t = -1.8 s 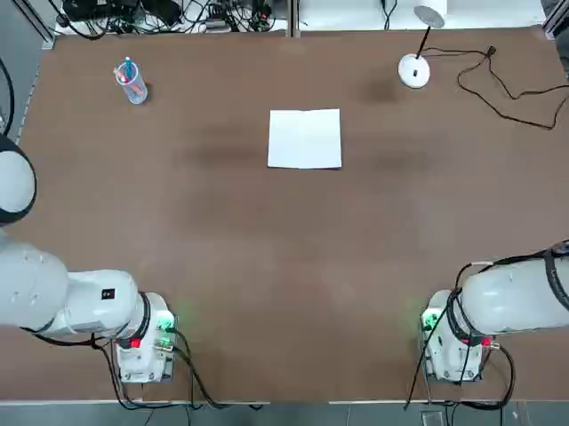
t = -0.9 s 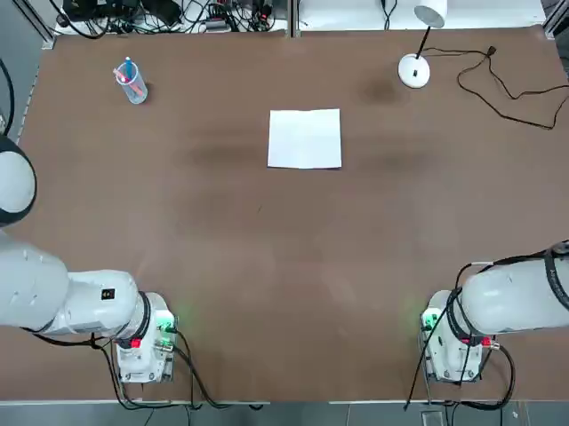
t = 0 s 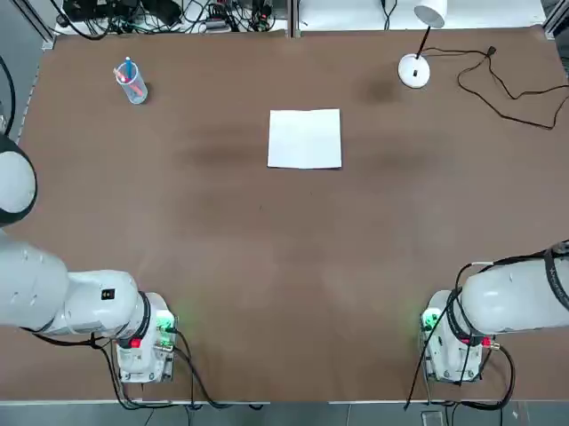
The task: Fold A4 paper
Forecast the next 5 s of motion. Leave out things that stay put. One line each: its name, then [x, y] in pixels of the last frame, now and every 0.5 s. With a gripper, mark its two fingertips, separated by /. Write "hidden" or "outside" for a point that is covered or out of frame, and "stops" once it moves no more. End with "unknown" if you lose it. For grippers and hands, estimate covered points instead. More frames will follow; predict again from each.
left gripper: [108, 18]/[112, 16] [108, 18]/[112, 16] [109, 17]/[112, 16] [115, 18]/[119, 16] [142, 27]/[145, 25] [172, 38]/[175, 37] [200, 49]/[203, 47] [230, 63]/[234, 62] [253, 78]/[257, 76] [267, 90]/[270, 89] [273, 99]/[275, 98]
right gripper: outside outside outside outside outside [488, 14]/[522, 12] outside outside [491, 22]/[519, 34] [468, 42]/[492, 59] [441, 55]/[463, 73]

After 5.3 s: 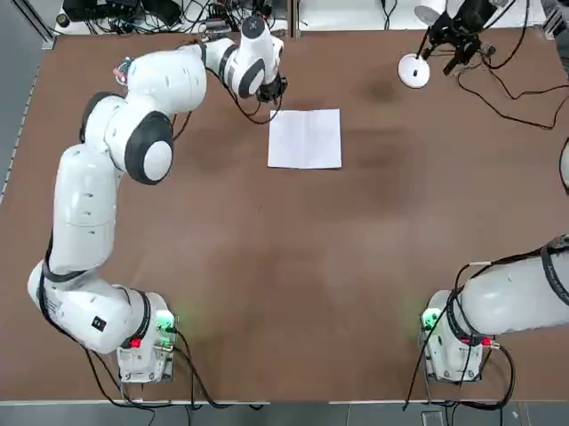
left gripper: [275, 106]/[277, 105] [274, 113]/[276, 112] [276, 118]/[278, 117] stops
right gripper: [424, 58]/[446, 74] [405, 64]/[428, 75] [381, 76]/[403, 84] [364, 89]/[385, 95] [355, 105]/[374, 111] [349, 116]/[365, 122] [344, 127]/[355, 133] [340, 136]/[347, 141] [340, 138]/[346, 143] stops

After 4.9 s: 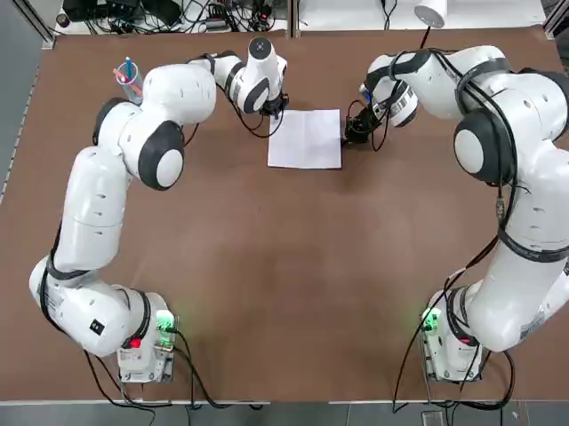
white paper sheet: [305, 139] [305, 138] [304, 138] [303, 136] [301, 134] [298, 133] [293, 134] [288, 133] stops
left gripper: [276, 119]/[278, 118] [276, 119]/[278, 118] [276, 119]/[278, 118] [276, 119]/[278, 118] [276, 119]/[278, 118] [276, 119]/[278, 118] [276, 119]/[278, 118] [276, 119]/[278, 118] [276, 119]/[278, 118] [272, 115]/[276, 114] [258, 104]/[264, 102]
right gripper: [340, 140]/[343, 145] [338, 137]/[341, 141] [337, 133]/[339, 137] [335, 126]/[336, 129] [330, 121]/[332, 125] [324, 121]/[326, 124] [314, 123]/[315, 126] [306, 131]/[307, 134] [301, 135]/[302, 138] [299, 144]/[300, 146] [297, 149]/[299, 151]

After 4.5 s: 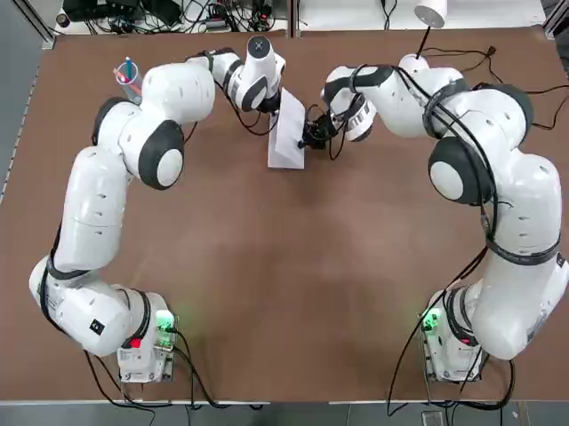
left gripper: [272, 115]/[276, 114] [258, 104]/[264, 102] [244, 92]/[252, 91] [235, 87]/[255, 82] [225, 74]/[248, 63] [214, 61]/[236, 45] [201, 54]/[223, 39] [160, 31]/[186, 20] [117, 22]/[142, 12] [111, 25]/[137, 14] [105, 27]/[131, 17]
right gripper: [299, 144]/[300, 146] [297, 149]/[299, 151] [296, 154]/[298, 156] [295, 155]/[297, 158] [294, 151]/[295, 153] [293, 145]/[295, 148] [296, 138]/[298, 140] [296, 129]/[298, 131] [299, 124]/[300, 127] [299, 118]/[300, 121] [299, 111]/[300, 114]

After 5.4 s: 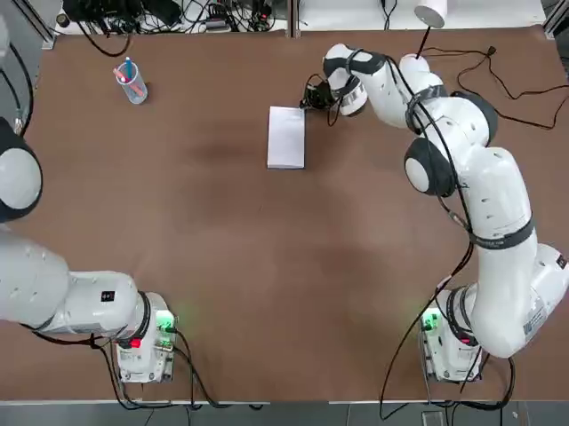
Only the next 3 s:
left gripper: [108, 35]/[138, 28] [100, 34]/[130, 25] [93, 31]/[123, 22] [91, 27]/[119, 18] [84, 24]/[112, 15] stops
right gripper: [300, 104]/[301, 107] [298, 84]/[304, 90] [314, 75]/[329, 81] [373, 81]/[392, 79] [436, 52]/[463, 46] [482, 19]/[516, 15] [492, 14]/[527, 12]

